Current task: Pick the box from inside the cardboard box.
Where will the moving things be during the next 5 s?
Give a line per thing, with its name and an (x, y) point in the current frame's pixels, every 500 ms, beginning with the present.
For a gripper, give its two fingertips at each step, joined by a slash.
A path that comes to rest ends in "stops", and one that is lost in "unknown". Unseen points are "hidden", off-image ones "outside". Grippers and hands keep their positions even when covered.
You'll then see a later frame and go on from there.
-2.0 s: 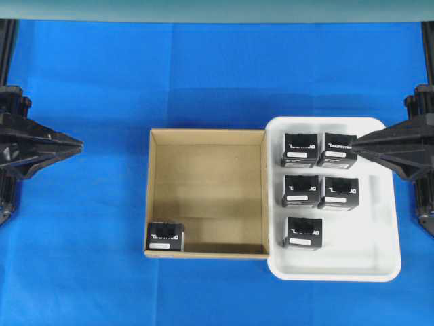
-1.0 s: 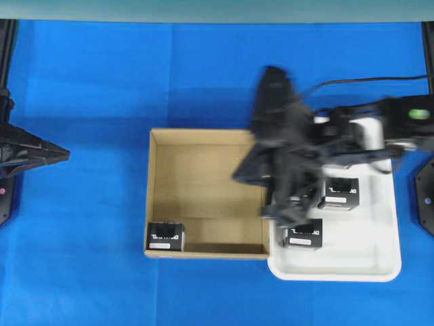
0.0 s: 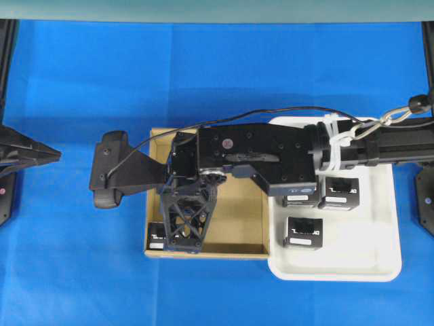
small black box with white label: (165, 237) (165, 237) (165, 237) (165, 237) (165, 236) (165, 236) (166, 220) (167, 197) (168, 183) stops
left gripper: (60, 153)/(60, 158) (57, 159)/(57, 163) (51, 159)/(51, 163) (47, 160)/(47, 164) stops
right gripper: (176, 240)/(177, 204) (172, 243)/(176, 207) (162, 245)/(169, 214) (162, 247)/(168, 217) (163, 246)/(168, 218) (164, 245)/(169, 218) (165, 228)/(170, 202) (166, 203)/(171, 179) (167, 188)/(171, 165) (165, 181)/(169, 158) (165, 170)/(170, 144)

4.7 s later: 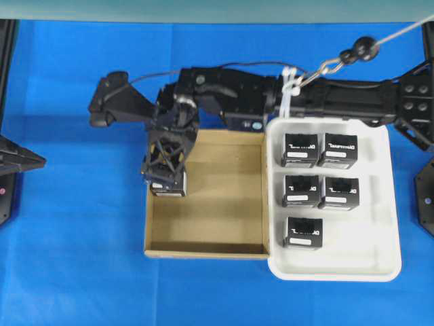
right gripper: (163, 179)/(168, 155) (167, 164)/(172, 136) (170, 155)/(174, 124) (168, 179)/(172, 143) (170, 200)/(173, 161) (171, 204)/(173, 163) (170, 203)/(172, 163) (169, 202)/(172, 164) stops

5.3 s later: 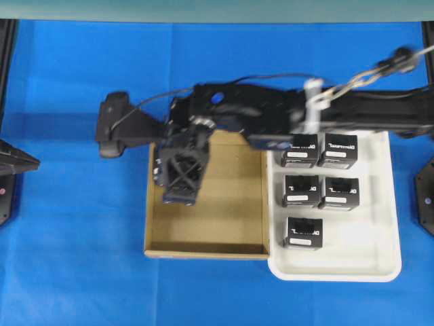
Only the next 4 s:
small black box with white label: (172, 170) (219, 140) (278, 141) (356, 198) (370, 233) (357, 238) (350, 239) (348, 238) (346, 236)
right gripper: (173, 191)/(176, 153) (223, 162)/(227, 119) (282, 164)/(288, 118) (359, 219)/(367, 178) (372, 251)/(378, 215) (359, 255)/(365, 222) (352, 256)/(358, 223) (349, 256)/(355, 221) (346, 256)/(353, 219)

